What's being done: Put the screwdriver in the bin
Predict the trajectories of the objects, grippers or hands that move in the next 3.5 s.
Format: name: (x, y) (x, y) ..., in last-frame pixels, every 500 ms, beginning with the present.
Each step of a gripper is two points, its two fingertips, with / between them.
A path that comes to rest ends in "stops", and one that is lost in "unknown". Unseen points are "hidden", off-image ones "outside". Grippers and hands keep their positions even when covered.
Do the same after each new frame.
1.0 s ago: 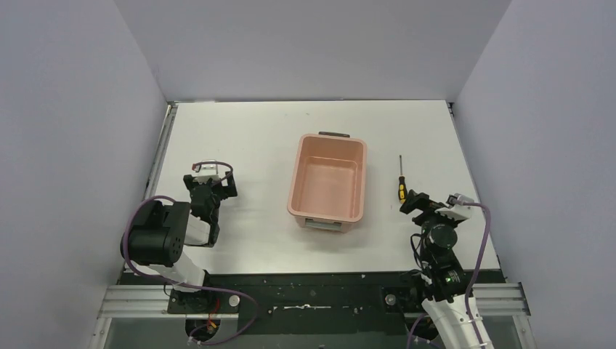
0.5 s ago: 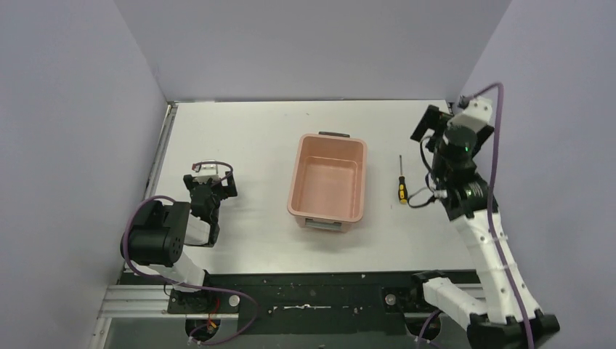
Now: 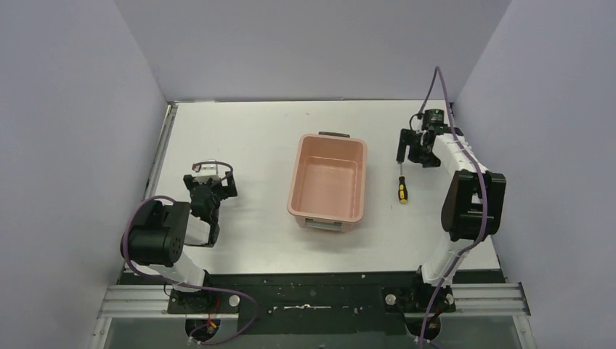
black and yellow screwdriver: (401, 181) (404, 181) (401, 143) (336, 153) (325, 198) stops
right gripper: (399, 161)/(434, 165) (401, 181)/(408, 181) (399, 143)/(405, 144) (332, 154)/(340, 154) (322, 202)/(330, 202) (321, 203)/(335, 201) (317, 180)/(359, 179) (379, 184)/(426, 187)

